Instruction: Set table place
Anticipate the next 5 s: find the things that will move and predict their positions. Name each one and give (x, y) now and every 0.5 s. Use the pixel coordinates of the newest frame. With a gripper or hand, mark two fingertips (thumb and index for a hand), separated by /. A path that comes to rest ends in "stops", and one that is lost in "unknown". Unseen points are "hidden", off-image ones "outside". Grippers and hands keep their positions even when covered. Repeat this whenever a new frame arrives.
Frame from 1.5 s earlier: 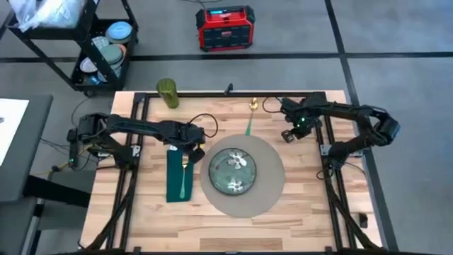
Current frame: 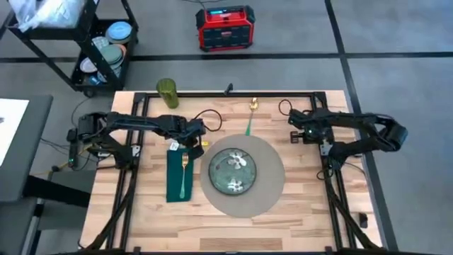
left gripper: (205, 144)/(188, 149) (204, 142)/(188, 147) (204, 139)/(188, 145) (203, 138)/(187, 143) (202, 136)/(187, 142) (203, 135)/(189, 141) (206, 133)/(192, 139) stops
right gripper: (297, 138)/(302, 142) (297, 136)/(302, 140) (297, 134)/(302, 138) (294, 132)/(298, 136) (285, 129)/(290, 134) (277, 126)/(283, 132) (271, 123)/(277, 129) (265, 122)/(272, 128) (264, 126)/(272, 132) (266, 128)/(273, 133) (268, 134)/(273, 138)

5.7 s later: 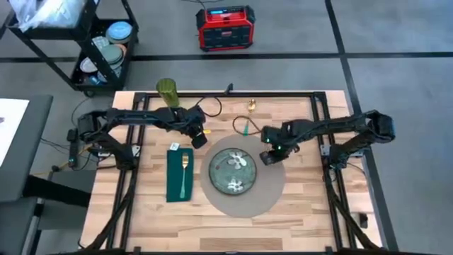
left gripper: (208, 132)/(194, 138) (210, 132)/(195, 139) (210, 136)/(195, 143) (211, 140)/(196, 146) (212, 145)/(197, 150) (214, 150)/(200, 154) (216, 153)/(201, 156) (216, 153)/(201, 156) (218, 151)/(203, 155) (221, 149)/(207, 154) (224, 146)/(210, 153)
right gripper: (267, 154)/(271, 157) (267, 149)/(271, 151) (267, 149)/(271, 151) (267, 149)/(271, 151) (267, 149)/(271, 152) (267, 149)/(271, 152) (266, 151)/(271, 153) (265, 155)/(269, 157) (264, 160)/(268, 162) (265, 167)/(269, 168) (265, 172)/(270, 172)

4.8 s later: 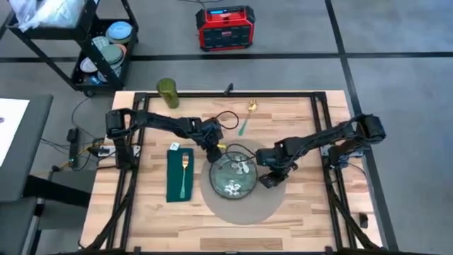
right gripper: (265, 172)/(270, 173) (265, 171)/(269, 171) (265, 171)/(269, 169) (264, 170)/(267, 168) (262, 169)/(265, 168) (261, 168)/(264, 167) (260, 166)/(263, 166) stops

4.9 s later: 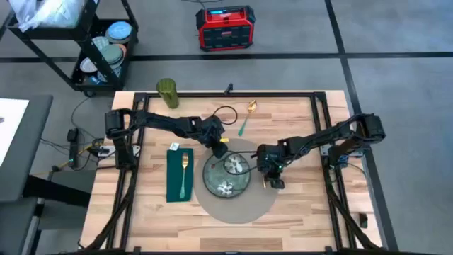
left gripper: (227, 140)/(214, 149) (229, 136)/(216, 144) (226, 94)/(213, 104) (215, 86)/(203, 97) (213, 86)/(200, 97) (212, 91)/(199, 101) (215, 96)/(203, 106) (237, 101)/(226, 111) (255, 105)/(245, 115) (255, 106)/(245, 116) (250, 110)/(240, 120)
right gripper: (257, 166)/(266, 164) (256, 161)/(265, 160) (256, 137)/(265, 140) (249, 118)/(258, 121) (242, 116)/(252, 117) (242, 115)/(252, 116) (245, 111)/(255, 112) (254, 98)/(264, 100) (265, 87)/(274, 90) (280, 84)/(289, 86) (290, 81)/(300, 83)

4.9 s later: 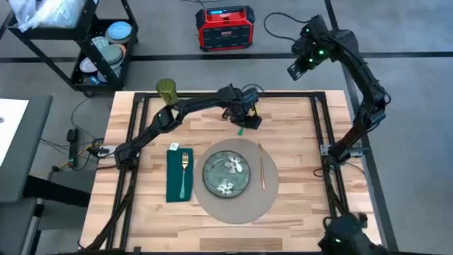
left gripper: (255, 112)/(245, 122) (233, 100)/(219, 110) (206, 72)/(191, 85) (199, 65)/(184, 79) (195, 60)/(180, 74) (190, 55)/(176, 68) (190, 54)/(175, 67) (189, 53)/(175, 66) (188, 52)/(174, 66) (187, 50)/(173, 65) (188, 61)/(174, 74)
right gripper: (292, 75)/(302, 77) (283, 103)/(292, 106) (258, 113)/(267, 118) (247, 106)/(257, 108) (244, 111)/(253, 113) (241, 120)/(250, 123) (240, 118)/(247, 121) (239, 116)/(245, 118) (239, 114)/(243, 116) stops
hand on the right: outside outside outside (273, 242)/(270, 223) (267, 246)/(265, 230) (260, 251)/(259, 239) (259, 251)/(259, 239) (258, 250)/(258, 238) (256, 249)/(256, 237) (255, 249)/(254, 237) (255, 245)/(253, 232)

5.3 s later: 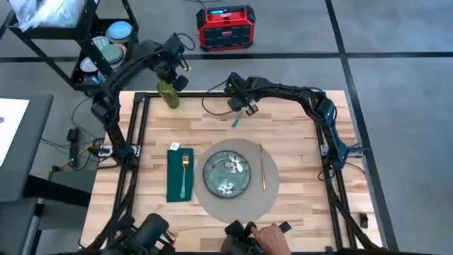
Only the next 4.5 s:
gold spoon with green handle: (243, 111) (243, 111) (243, 111) (243, 111) (243, 111) (243, 111) (243, 111) (241, 113) (243, 117) (251, 121)
left gripper: (189, 69)/(175, 81) (195, 65)/(183, 77) (197, 65)/(184, 78) (196, 72)/(183, 84) stops
right gripper: (237, 110)/(245, 114) (241, 103)/(250, 107) (242, 102)/(251, 106) (243, 103)/(253, 105) (246, 86)/(254, 89) (244, 97)/(252, 100) (244, 98)/(252, 100) (243, 102)/(248, 104) (243, 106)/(247, 107) (248, 107)/(253, 108)
hand on the right: (255, 242)/(252, 227) (266, 232)/(265, 218) (267, 230)/(267, 216) (273, 236)/(274, 221) (271, 243)/(274, 227) (269, 245)/(272, 229) (269, 241)/(273, 227) (265, 244)/(270, 227) (266, 244)/(271, 227) (273, 247)/(278, 230)

